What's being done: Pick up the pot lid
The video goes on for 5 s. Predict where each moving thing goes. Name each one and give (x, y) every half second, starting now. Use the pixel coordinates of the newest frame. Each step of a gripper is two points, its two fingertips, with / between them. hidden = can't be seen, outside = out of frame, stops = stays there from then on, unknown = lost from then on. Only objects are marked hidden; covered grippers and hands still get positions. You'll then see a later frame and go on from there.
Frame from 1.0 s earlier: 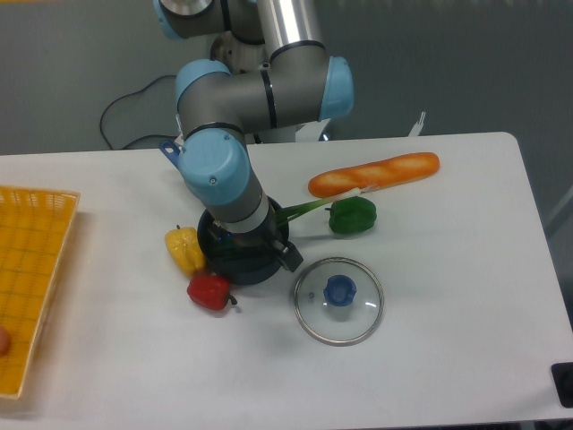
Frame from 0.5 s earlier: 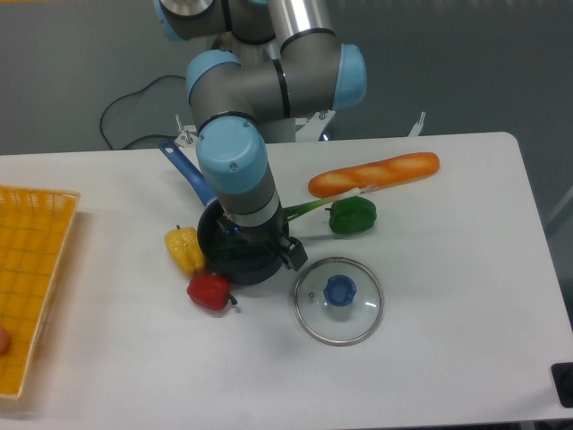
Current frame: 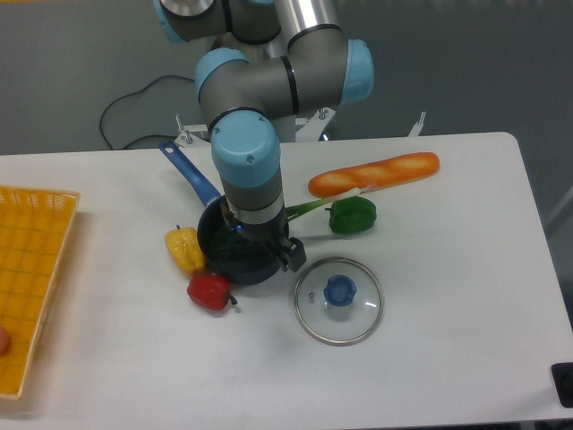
gripper: (286, 266)/(247, 236) (288, 269)/(247, 240) (294, 265)/(253, 239) (351, 255)/(302, 241) (362, 276)/(313, 267) (364, 293)/(316, 284) (370, 299)/(322, 288) (369, 300)/(321, 289) (369, 304)/(322, 293) (369, 301)/(323, 289) (368, 301)/(324, 285)

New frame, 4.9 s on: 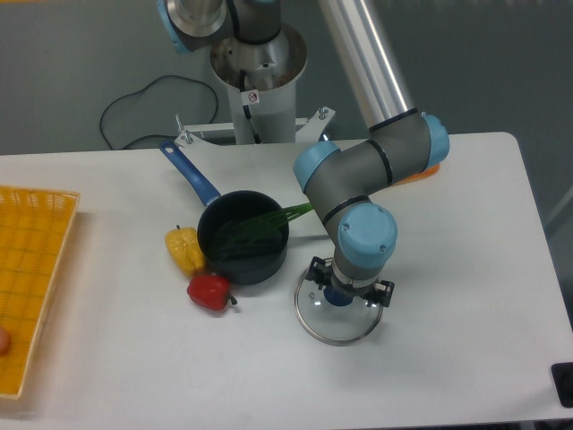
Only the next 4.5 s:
glass pot lid with blue knob: (338, 300) (338, 300) (338, 300) (342, 302) (342, 302) (345, 296) (346, 288) (331, 287) (315, 286) (313, 285)
gripper: (369, 301)/(324, 285) (367, 301)/(323, 285) (364, 301)/(323, 285) (360, 301)/(327, 289) (354, 299)/(331, 291) (363, 303)/(339, 295) (358, 286)/(335, 275) (340, 289)/(319, 274) (324, 286)/(304, 271) (323, 286)/(303, 270)

